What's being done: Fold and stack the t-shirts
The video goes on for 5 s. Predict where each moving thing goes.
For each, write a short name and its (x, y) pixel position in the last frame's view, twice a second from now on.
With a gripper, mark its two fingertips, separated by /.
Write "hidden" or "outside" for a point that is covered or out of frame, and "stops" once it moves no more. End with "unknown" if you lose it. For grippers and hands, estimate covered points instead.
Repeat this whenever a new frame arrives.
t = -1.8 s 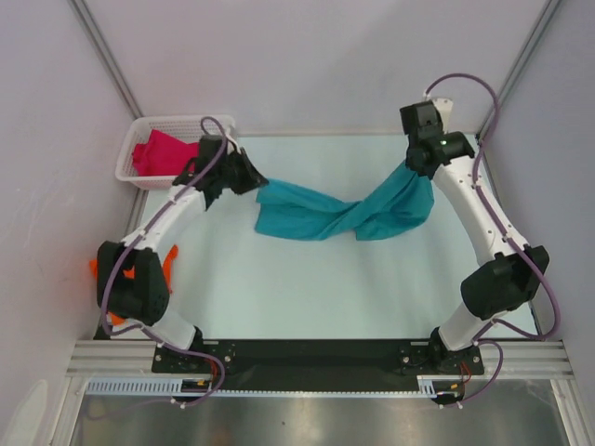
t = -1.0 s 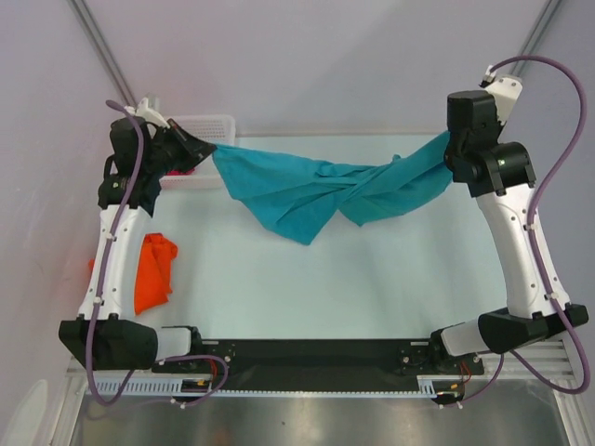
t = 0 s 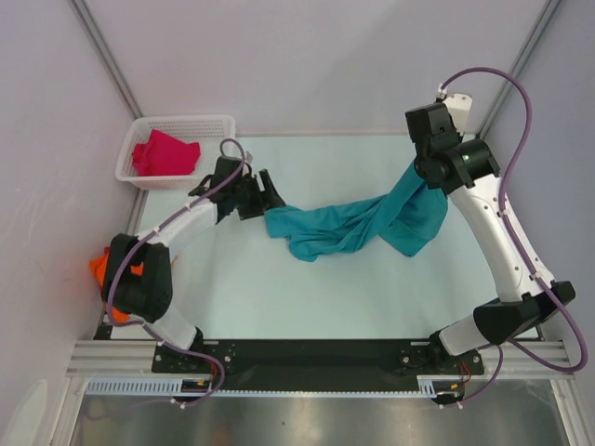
teal t-shirt: (368, 216) (366, 220) (364, 223) (362, 224) (360, 216) (323, 212) (320, 216) (335, 225) (346, 230) stops
robot's left gripper: (264, 213)/(284, 204) (272, 259)/(294, 256) (293, 258)/(313, 256) (314, 259)/(314, 259) (310, 209)/(310, 209) (218, 174)/(218, 174) (214, 169)/(214, 169) (235, 197)/(237, 196) (238, 221)/(252, 211) (260, 250)/(276, 242) (252, 245)/(269, 237)
robot's right gripper: (437, 161)/(437, 161) (429, 167)/(429, 167) (423, 168)/(423, 168) (421, 167)/(421, 167) (421, 168)/(421, 168) (459, 168)/(459, 168) (464, 161)/(464, 161) (435, 170)/(435, 170) (423, 179)/(423, 179) stops

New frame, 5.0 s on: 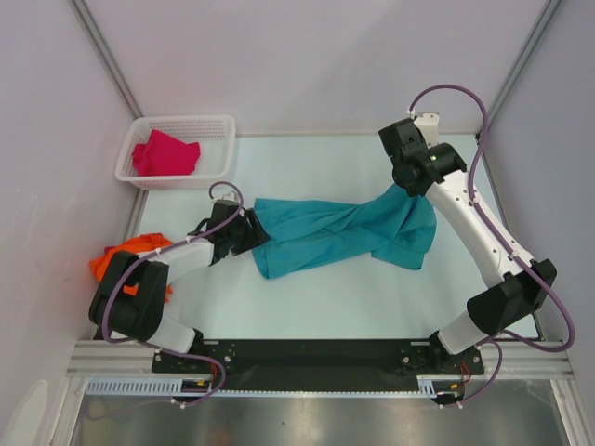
teal t-shirt: (346, 230) (348, 231) (348, 231) (332, 191) (315, 150) (325, 201) (327, 229) (328, 234) (332, 235) (336, 237) (341, 238)
robot's left gripper: (252, 245)/(269, 237) (263, 239)/(268, 237) (267, 209)/(267, 209) (243, 134)/(243, 134) (203, 85)/(203, 85) (227, 196)/(227, 196) (232, 230)/(232, 230) (231, 230)/(231, 230) (232, 233)/(232, 233) stops
robot's right gripper: (424, 180)/(424, 180) (425, 181)/(425, 181) (425, 177)/(425, 177) (442, 135)/(442, 135) (453, 109)/(453, 109) (427, 218)/(427, 218) (408, 254)/(408, 254) (407, 255)/(412, 255) (403, 255)/(416, 256) (375, 255)/(389, 254) (363, 251)/(375, 249)

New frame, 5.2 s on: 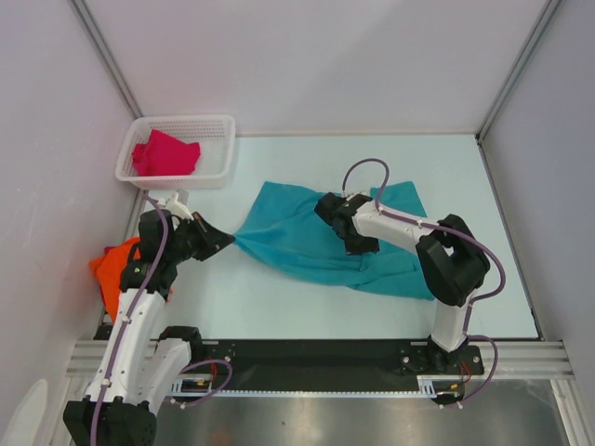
teal t-shirt: (342, 239) (343, 237) (344, 236) (339, 181) (327, 156) (301, 169) (307, 195) (334, 155) (329, 118) (324, 190) (323, 208)
robot's left gripper: (233, 237)/(233, 237) (234, 238)/(234, 238) (235, 236)/(235, 236) (229, 134)/(229, 134) (224, 105)/(224, 105) (176, 106)/(176, 106) (202, 97)/(202, 97) (229, 82)/(229, 82) (199, 83)/(199, 83) (225, 170)/(225, 170) (232, 213)/(232, 213)
robot's right gripper: (362, 252)/(374, 250) (366, 255)/(367, 255) (374, 256)/(374, 256) (427, 127)/(427, 127) (434, 119)/(434, 119) (451, 121)/(451, 121) (414, 115)/(414, 115) (442, 89)/(442, 89) (448, 77)/(448, 77) (383, 206)/(383, 206) (383, 244)/(383, 244)

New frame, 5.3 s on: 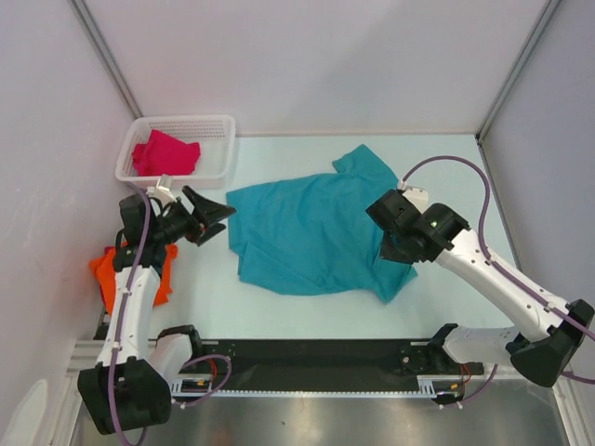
robot's left gripper: (224, 225)/(234, 209) (220, 218)/(231, 201) (220, 221)/(232, 203) (219, 239)/(233, 225) (207, 247)/(226, 231) (189, 252)/(209, 232) (188, 248)/(208, 228) stops
robot's right gripper: (387, 254)/(394, 256) (377, 251)/(388, 252) (356, 178)/(367, 179) (361, 175)/(371, 176) (360, 174)/(375, 175) (372, 160)/(384, 167) (378, 159)/(390, 166) (386, 162)/(386, 162) (379, 157)/(390, 163) (377, 160)/(384, 163) (370, 165)/(370, 165)

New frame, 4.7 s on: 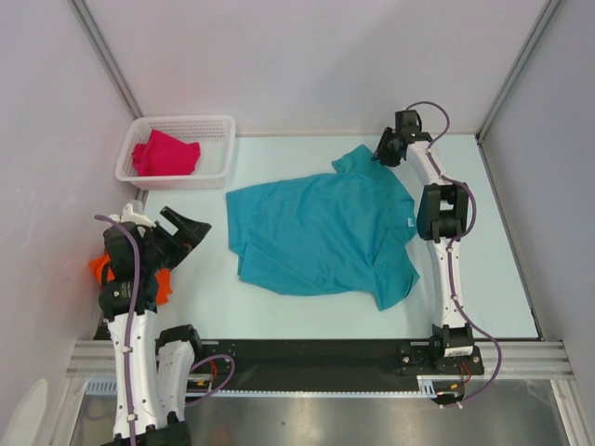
teal t-shirt: (325, 230) (327, 230) (334, 228) (342, 226) stops
robot's left gripper: (188, 245)/(208, 225) (189, 245)/(208, 225) (192, 246)/(210, 226) (228, 251)/(244, 232) (250, 250)/(270, 233) (242, 249)/(267, 235) (247, 258)/(264, 249) (264, 257)/(264, 257) (256, 252)/(256, 252) (251, 266)/(251, 266) (252, 267)/(252, 267)
robot's right gripper: (372, 161)/(379, 164) (375, 165)/(375, 165) (407, 162)/(409, 163) (398, 154)/(410, 157) (373, 200)/(387, 203) (381, 236)/(398, 240) (392, 242)/(411, 246) (395, 247)/(413, 251) (396, 259)/(417, 264) (407, 273)/(429, 279) (410, 297)/(430, 304)

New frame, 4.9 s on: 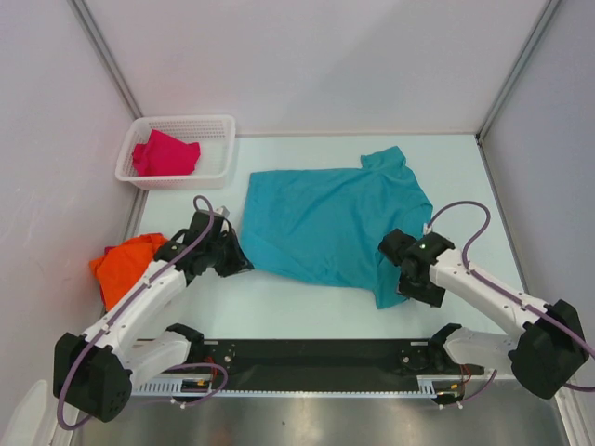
teal t-shirt: (340, 226) (340, 226) (340, 225) (340, 225) (339, 224) (337, 223) (335, 221) (335, 217) (338, 211) (340, 210) (342, 217)
robot's left gripper: (252, 267)/(252, 267) (253, 263)/(253, 263) (250, 260)/(250, 260) (247, 257)/(247, 257) (245, 256)/(245, 256) (243, 258)/(243, 258) (241, 255)/(241, 255) (239, 255)/(239, 255) (233, 246)/(233, 246) stops
robot's right gripper: (411, 297)/(431, 303) (397, 287)/(416, 293) (399, 275)/(416, 282) (405, 284)/(422, 291) (413, 289)/(418, 291) (412, 286)/(412, 286) (417, 268)/(417, 268) (428, 259)/(428, 259) (434, 249)/(434, 249) (447, 248)/(447, 248) (436, 257)/(436, 257)

